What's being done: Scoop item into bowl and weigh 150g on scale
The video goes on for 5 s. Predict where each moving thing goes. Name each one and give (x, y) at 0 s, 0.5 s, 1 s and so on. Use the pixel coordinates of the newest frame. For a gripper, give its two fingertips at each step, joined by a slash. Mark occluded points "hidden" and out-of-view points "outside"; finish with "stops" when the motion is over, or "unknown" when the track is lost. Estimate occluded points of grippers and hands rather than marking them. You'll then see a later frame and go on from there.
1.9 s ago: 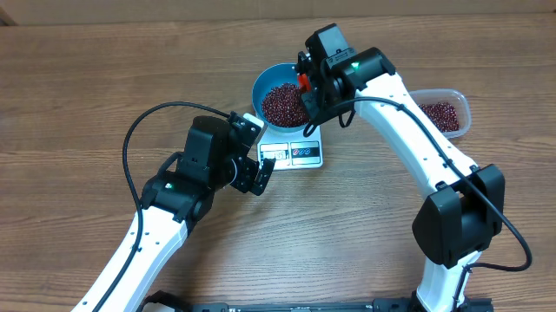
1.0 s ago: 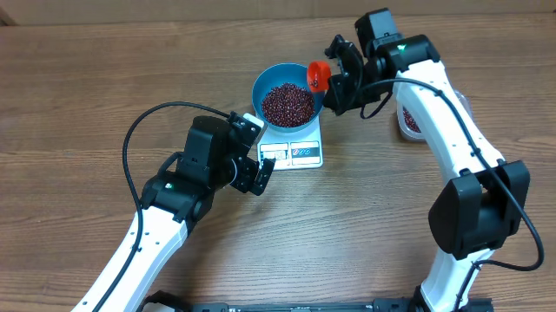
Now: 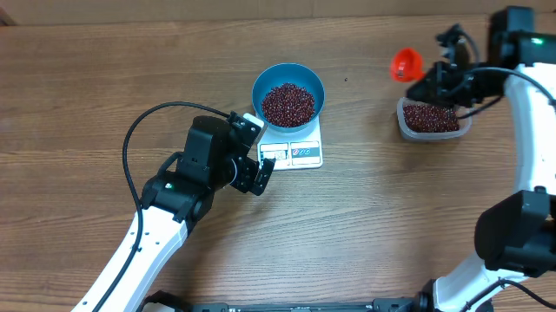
red scoop with blue handle: (414, 69) (435, 75) (456, 80) (462, 76) (459, 66) (449, 81) (437, 111) (432, 125) (428, 129) stops
robot's right gripper: (413, 96)/(413, 96) (452, 116)/(452, 116) (460, 122)/(460, 122) (451, 113)/(451, 113) (430, 94)/(430, 94) (455, 94)/(455, 94) (423, 122)/(423, 122) (420, 130)/(420, 133) (411, 129)/(417, 149) (429, 131)/(451, 160) (450, 144)/(489, 173)

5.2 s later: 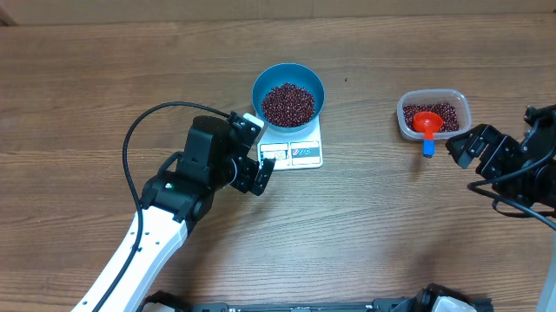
robot's left gripper: (235, 142)/(273, 163) (235, 141)/(273, 163) (235, 142)/(273, 163) (235, 142)/(273, 163) (235, 142)/(273, 163) (235, 142)/(273, 163) (235, 142)/(273, 163) (235, 142)/(273, 163) (197, 136)/(240, 151) (126, 133)/(180, 138) (139, 166)/(191, 171)
robot's right gripper: (449, 146)/(489, 174) (437, 138)/(482, 156) (410, 140)/(459, 137) (398, 167)/(443, 160) (391, 176)/(434, 168) (388, 178)/(430, 171) stops

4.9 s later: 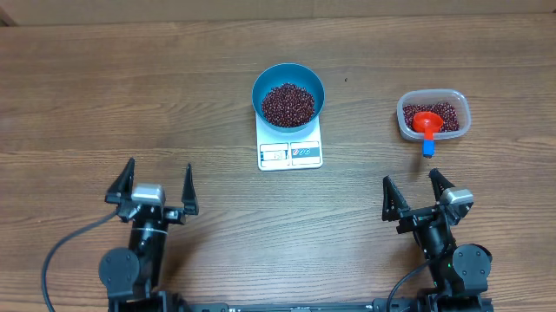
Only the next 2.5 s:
robot's left gripper: (137, 161)/(189, 166) (150, 178)/(198, 185) stops

